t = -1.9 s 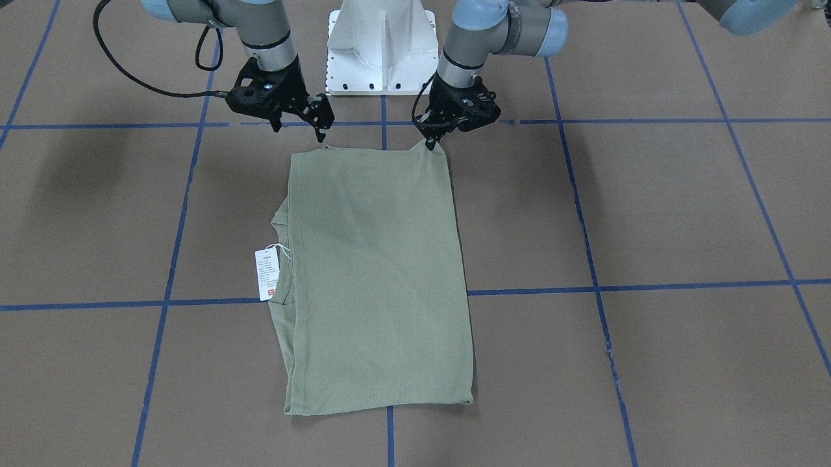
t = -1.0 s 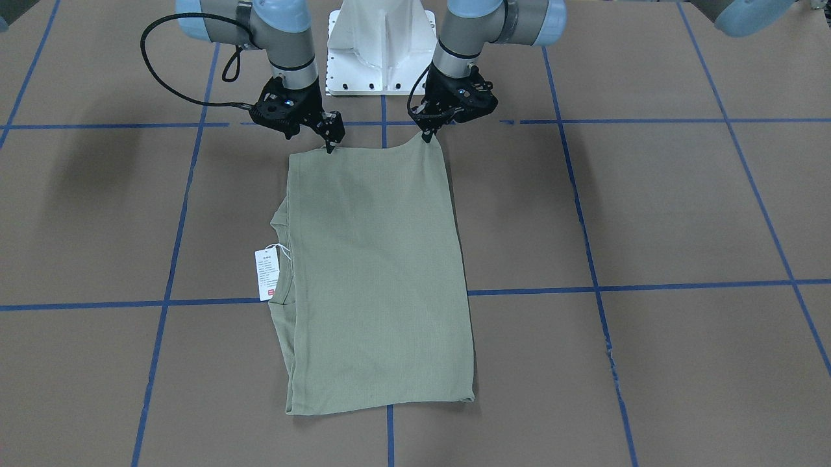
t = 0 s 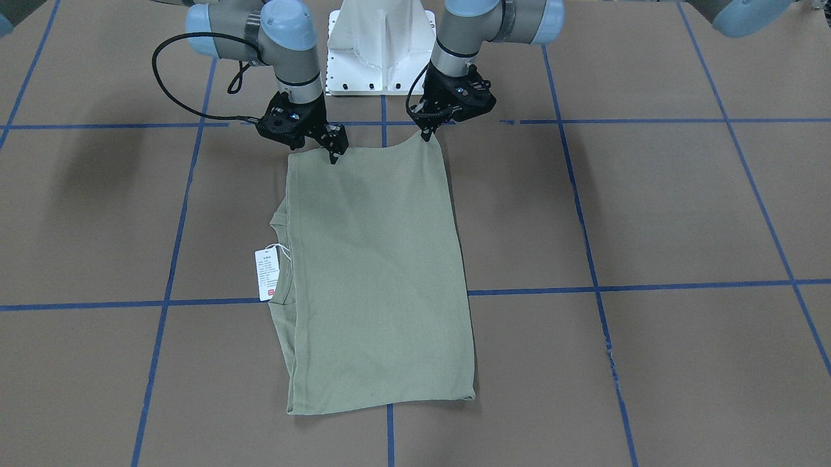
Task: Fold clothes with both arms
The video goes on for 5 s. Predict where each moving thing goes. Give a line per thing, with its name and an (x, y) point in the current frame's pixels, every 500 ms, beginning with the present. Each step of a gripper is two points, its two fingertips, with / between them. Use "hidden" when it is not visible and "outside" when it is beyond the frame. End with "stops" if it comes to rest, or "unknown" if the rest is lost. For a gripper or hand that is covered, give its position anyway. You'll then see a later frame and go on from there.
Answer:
olive green shirt with tag: (374, 279) (374, 279) (374, 279) (373, 277) (372, 274) (373, 262) (374, 237) (375, 211) (375, 202) (375, 230) (375, 238)
robot's left gripper: (426, 140)/(425, 140) (425, 140)/(424, 140) (425, 140)/(424, 141) (426, 141)/(425, 142) (426, 141)/(425, 141) (430, 130)/(428, 130) (428, 86)/(427, 86) (431, 69)/(430, 69) (434, 107)/(433, 108) (443, 161)/(441, 162) (443, 206)/(442, 206)
robot's right gripper: (333, 161)/(296, 148) (331, 161)/(294, 148) (331, 161)/(298, 149) (320, 159)/(313, 156) (321, 153)/(319, 153) (327, 140)/(325, 139) (340, 89)/(338, 89) (340, 78)/(338, 78) (334, 117)/(332, 117) (328, 172)/(326, 172) (336, 222)/(334, 221)

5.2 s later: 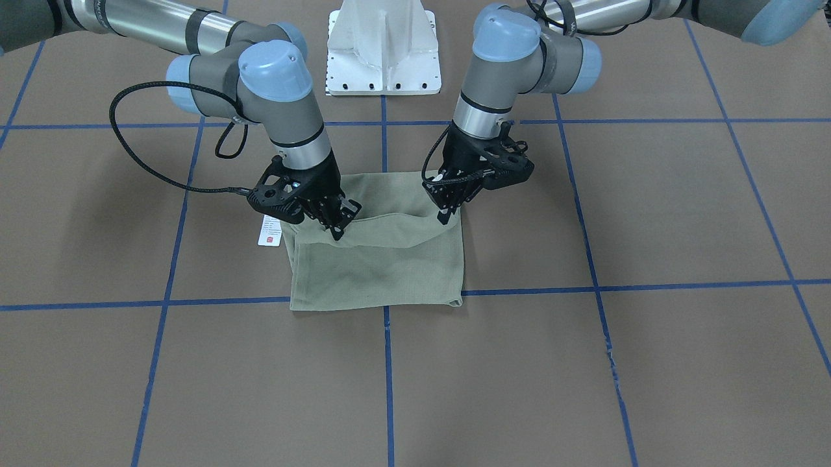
robot's left gripper: (444, 222)/(442, 222) (465, 286)/(451, 292) (524, 311)/(482, 328) (642, 292)/(592, 296) outside/(778, 242) outside outside outside outside stops
robot's right gripper: (338, 237)/(336, 236) (334, 285)/(317, 279) (315, 316)/(271, 300) (138, 357)/(80, 349) outside outside outside outside outside stops

